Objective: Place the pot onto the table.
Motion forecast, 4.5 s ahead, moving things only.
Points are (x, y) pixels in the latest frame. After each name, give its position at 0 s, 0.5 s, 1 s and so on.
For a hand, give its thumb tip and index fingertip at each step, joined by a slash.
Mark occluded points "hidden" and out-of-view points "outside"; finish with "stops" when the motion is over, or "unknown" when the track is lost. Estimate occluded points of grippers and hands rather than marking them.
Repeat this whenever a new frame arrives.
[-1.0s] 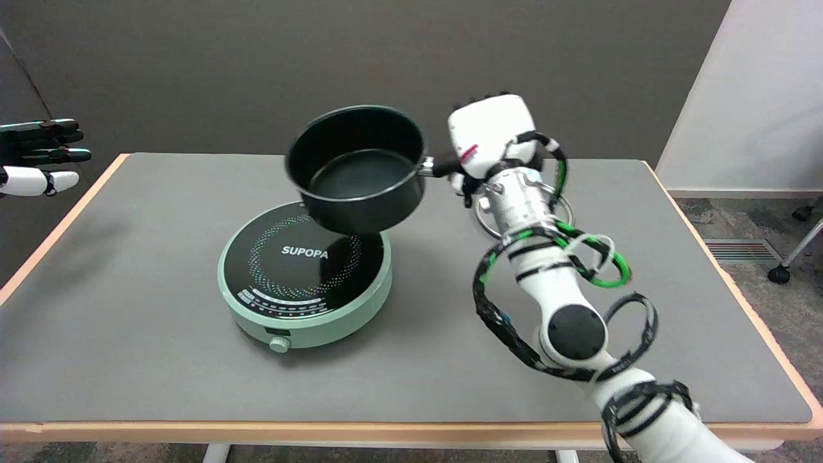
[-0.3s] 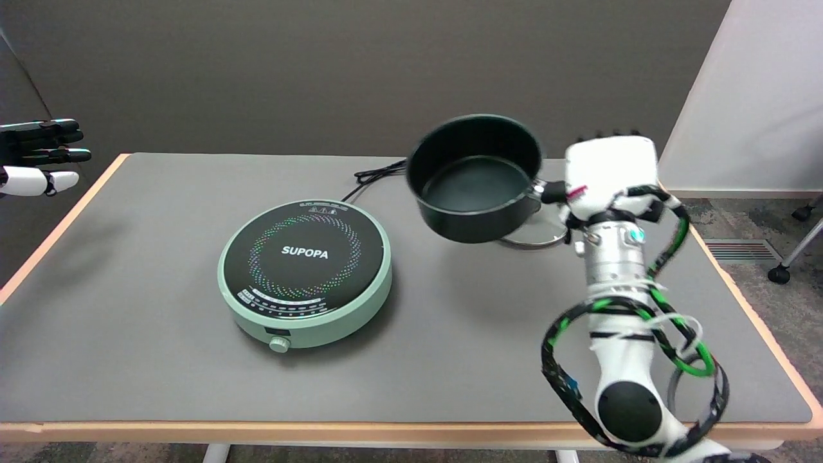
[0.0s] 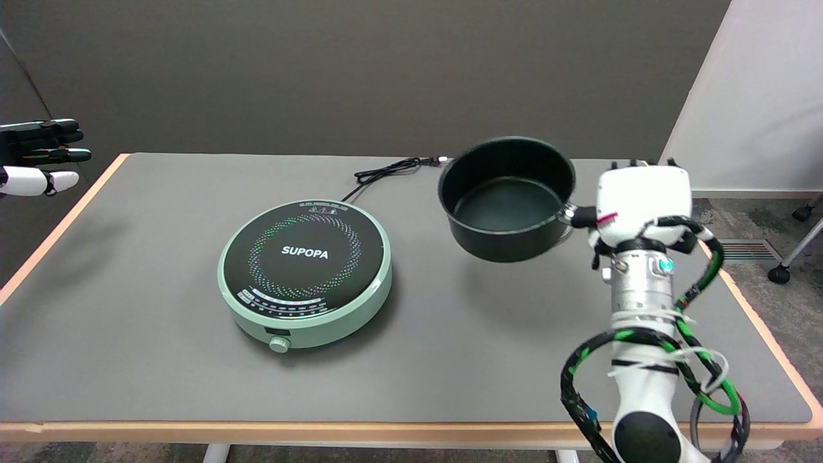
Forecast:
black saucepan: (522, 202) (554, 234) (575, 260) (585, 274) (589, 280) stops
right robot hand: (612, 235)/(610, 211) (641, 272)/(642, 249) (659, 301)/(662, 278) (666, 317)/(671, 296) (664, 331)/(673, 301) (640, 334)/(665, 260) (599, 321)/(651, 207) (558, 308)/(637, 154) (564, 245)/(641, 98) (583, 192)/(672, 69)

